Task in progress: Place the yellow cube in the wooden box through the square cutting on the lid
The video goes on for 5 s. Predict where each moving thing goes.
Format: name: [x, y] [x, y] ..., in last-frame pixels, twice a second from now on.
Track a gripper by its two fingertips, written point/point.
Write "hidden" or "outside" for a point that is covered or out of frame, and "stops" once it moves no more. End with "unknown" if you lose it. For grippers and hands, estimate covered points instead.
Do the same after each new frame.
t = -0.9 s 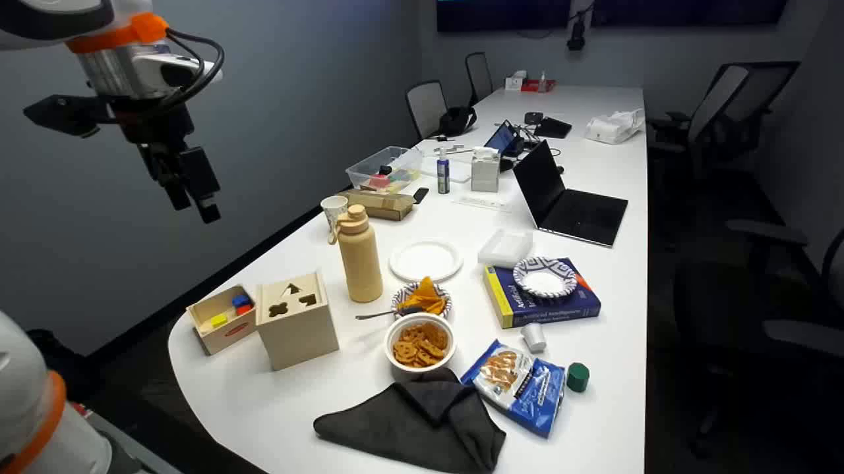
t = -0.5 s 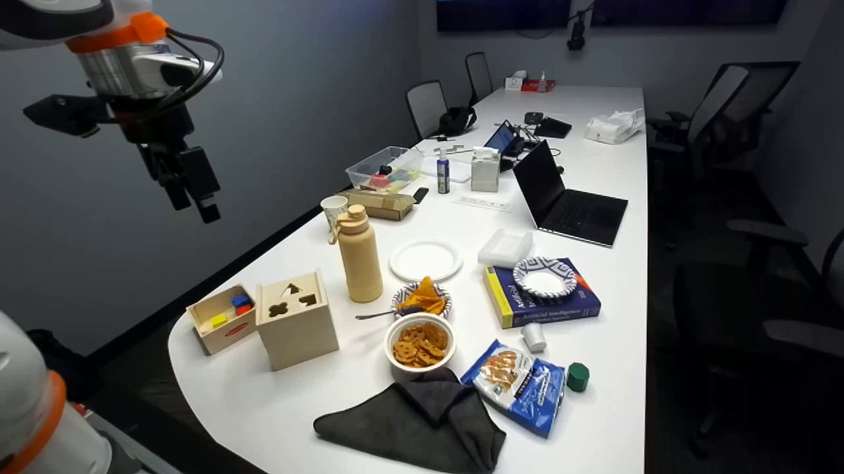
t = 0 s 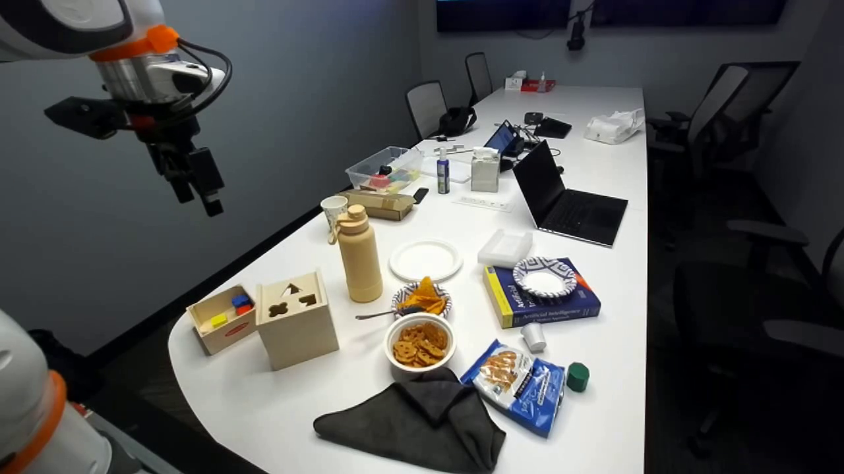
gripper: [218, 214]/[191, 203] [204, 226]/[183, 214] [201, 262]/[191, 244] [205, 291]/[202, 271] [195, 301]/[199, 278] [204, 314]/[210, 290] [223, 315]/[223, 292] [226, 317]/[218, 295] [223, 324]/[213, 304] stops

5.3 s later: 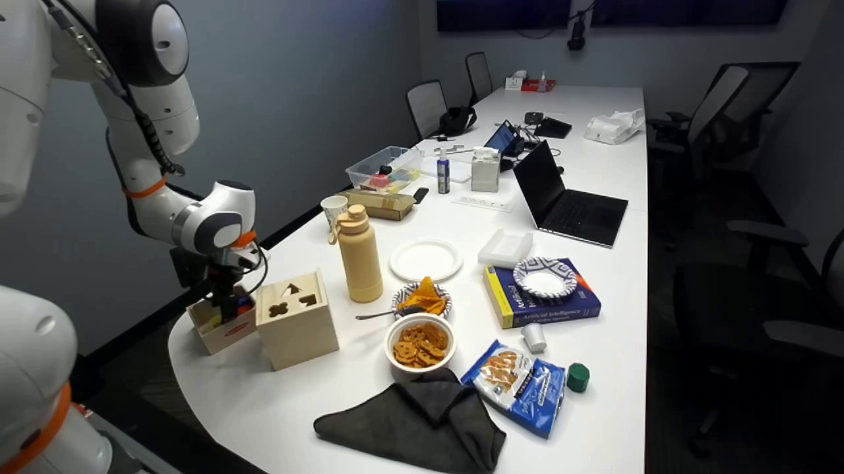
yellow cube: [219, 321] [219, 321] [218, 320] [209, 307] [206, 278] [241, 279] [274, 292] [290, 295] [294, 293] [296, 292] [300, 294]
gripper: [227, 327]/[217, 307] [224, 327]/[218, 314] [222, 326]/[219, 318] [207, 311]/[204, 304] [206, 277]/[203, 270] [244, 281]/[243, 273] [278, 296]/[277, 288] [291, 302]/[289, 292] [296, 298]/[293, 289] stops

